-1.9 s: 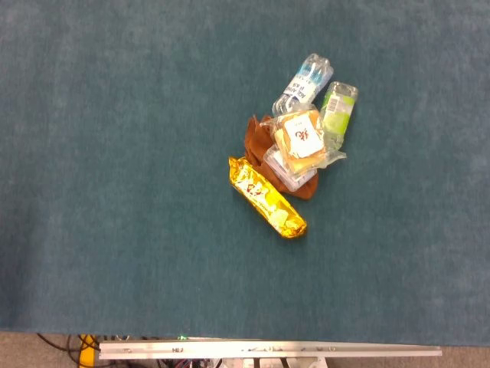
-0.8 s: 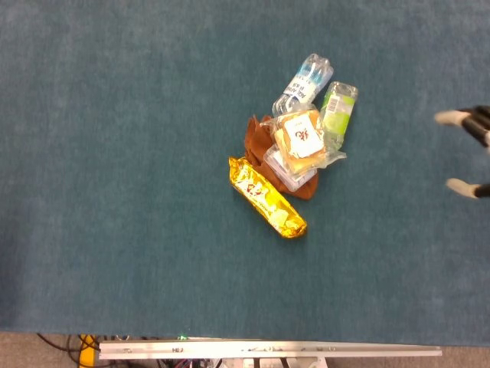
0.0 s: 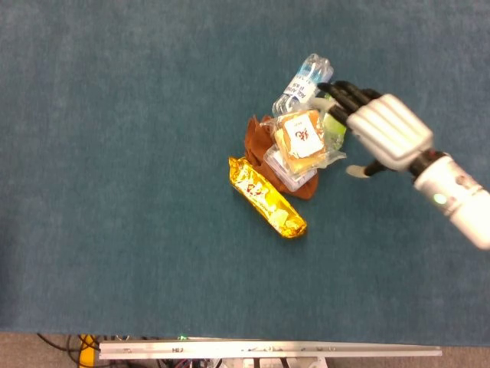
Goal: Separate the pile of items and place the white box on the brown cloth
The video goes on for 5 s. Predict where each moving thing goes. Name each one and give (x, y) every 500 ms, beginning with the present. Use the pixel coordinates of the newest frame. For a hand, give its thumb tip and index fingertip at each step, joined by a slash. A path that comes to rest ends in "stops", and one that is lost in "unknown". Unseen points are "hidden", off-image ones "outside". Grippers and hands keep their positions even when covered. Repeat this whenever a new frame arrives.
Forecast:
bread in clear wrapper: (302, 140) (302, 140) (303, 146) (299, 148) (280, 167) (250, 216) (236, 251) (236, 270) stops
left robot hand: outside outside outside outside outside outside outside outside (31, 209)/(42, 172) (101, 208)/(122, 169) (106, 202)/(128, 162)
right robot hand: (348, 169)/(309, 101) (318, 169)/(277, 108) (316, 167)/(284, 118) (312, 165)/(283, 120) (300, 184)/(264, 139) (275, 230)/(232, 192) (260, 254)/(214, 217) (286, 224)/(230, 165) (364, 177)/(328, 100) (400, 179)/(372, 99) (368, 200)/(322, 136)

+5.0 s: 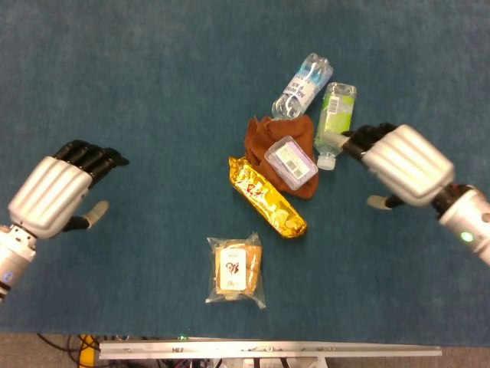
white plastic box: (291, 163) (291, 163) (291, 163) (290, 163) (287, 162) (281, 156) (242, 140) (200, 162) (197, 182) stops
left robot hand: (106, 202)/(128, 162) (51, 212)/(65, 168) (18, 219)/(26, 172) (18, 221)/(25, 173) (14, 223)/(21, 175) (14, 223)/(21, 175) (11, 230)/(18, 182) (5, 235)/(12, 186) (14, 232)/(23, 183) (14, 234)/(23, 185) (8, 235)/(16, 186)
right robot hand: (368, 200)/(322, 136) (334, 193)/(283, 139) (312, 190)/(257, 143) (307, 189)/(253, 141) (302, 186)/(260, 146) (294, 179)/(258, 135) (253, 166)/(219, 113) (214, 176)/(164, 113) (253, 173)/(197, 112) (287, 211)/(229, 166) (292, 219)/(236, 188)

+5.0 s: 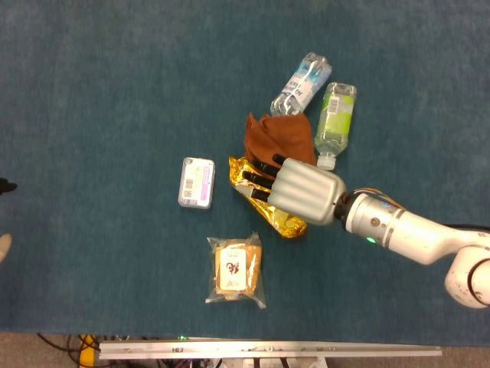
gold foil snack pack: (267, 198) (267, 198) (266, 199) (272, 203) (277, 209) (285, 241) (302, 265) stops
left robot hand: (8, 235)/(16, 186) (9, 236)/(16, 186) (2, 240)/(8, 190) (3, 241)/(9, 191) (5, 241)/(11, 191) (10, 240)/(16, 190) (12, 241)/(20, 191) (12, 241)/(20, 191) (8, 244)/(15, 194) (3, 246)/(8, 196) (1, 247)/(6, 197)
right robot hand: (292, 219)/(236, 188) (291, 219)/(234, 187) (283, 217)/(226, 199) (283, 213)/(241, 204) (285, 215)/(250, 209) (294, 245)/(257, 239) (309, 270)/(268, 265) (311, 264)/(251, 243) (303, 224)/(244, 187) (291, 195)/(235, 150) (281, 185)/(236, 147)

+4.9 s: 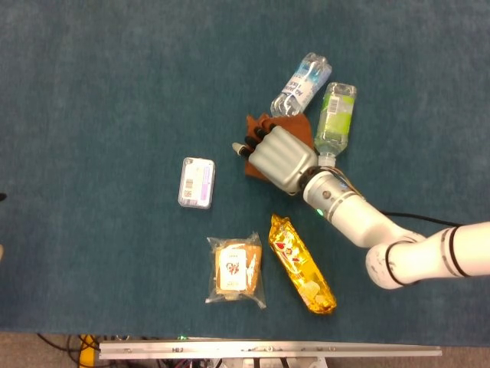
brown cloth: (282, 153) (279, 152) (256, 150) (234, 144) (221, 156) (219, 159) stops
left robot hand: (1, 247)/(5, 196) (2, 248)/(7, 198) (2, 248)/(7, 199) outside outside outside (66, 227)/(83, 175) (136, 216)/(163, 157) (175, 194)/(210, 139) (180, 185)/(215, 134) (181, 182)/(206, 144)
right robot hand: (284, 188)/(234, 146) (267, 173)/(247, 152) (249, 164)/(227, 134) (209, 141)/(194, 113) (222, 150)/(176, 92) (295, 149)/(247, 81) (377, 156)/(337, 82) (433, 176)/(402, 95) (444, 179)/(416, 98) (446, 179)/(420, 98) (449, 178)/(424, 96)

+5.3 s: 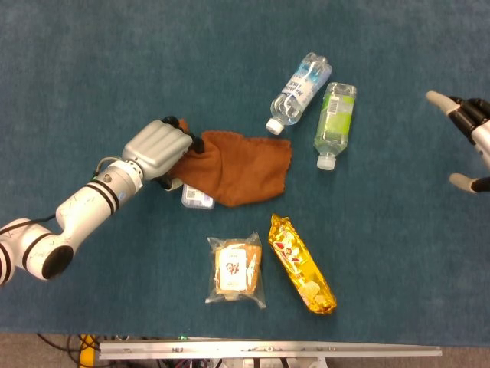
brown cloth: (223, 163) (216, 162) (171, 134) (149, 126) (152, 129) stops
left robot hand: (182, 181)/(201, 151) (176, 169)/(186, 146) (128, 131)/(134, 104) (116, 127)/(120, 100) (125, 140)/(136, 99) (131, 155)/(154, 95) (162, 207)/(200, 165) (178, 215)/(219, 183) (182, 215)/(221, 186) (182, 215)/(216, 186) (181, 210)/(211, 179)
right robot hand: (451, 178)/(427, 95) (450, 177)/(427, 94) (450, 177)/(429, 93) (449, 179)/(429, 95) (449, 181)/(428, 97) (448, 181)/(427, 97) (446, 181)/(426, 97) (452, 179)/(432, 95) (454, 179)/(436, 94) stops

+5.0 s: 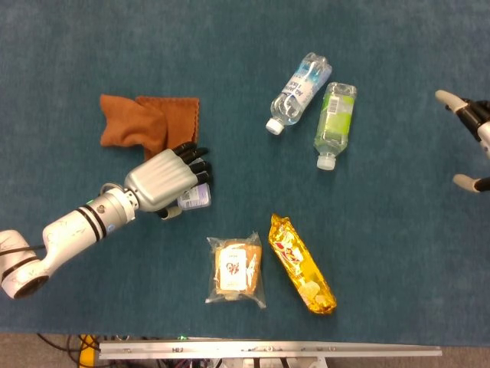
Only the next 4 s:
white plastic box: (191, 184) (180, 179) (165, 154) (142, 118) (125, 115) stops
left robot hand: (181, 209)/(211, 178) (171, 205)/(199, 171) (158, 181)/(186, 143) (141, 144)/(158, 105) (119, 143)/(142, 92) (81, 131)/(95, 67) (41, 143)/(40, 76) (25, 191)/(14, 126) (11, 216)/(2, 153)
right robot hand: (454, 179)/(437, 94) (451, 179)/(433, 94) (447, 181)/(428, 97) (459, 180)/(442, 95) (462, 176)/(447, 90) (479, 163)/(472, 74) outside outside outside

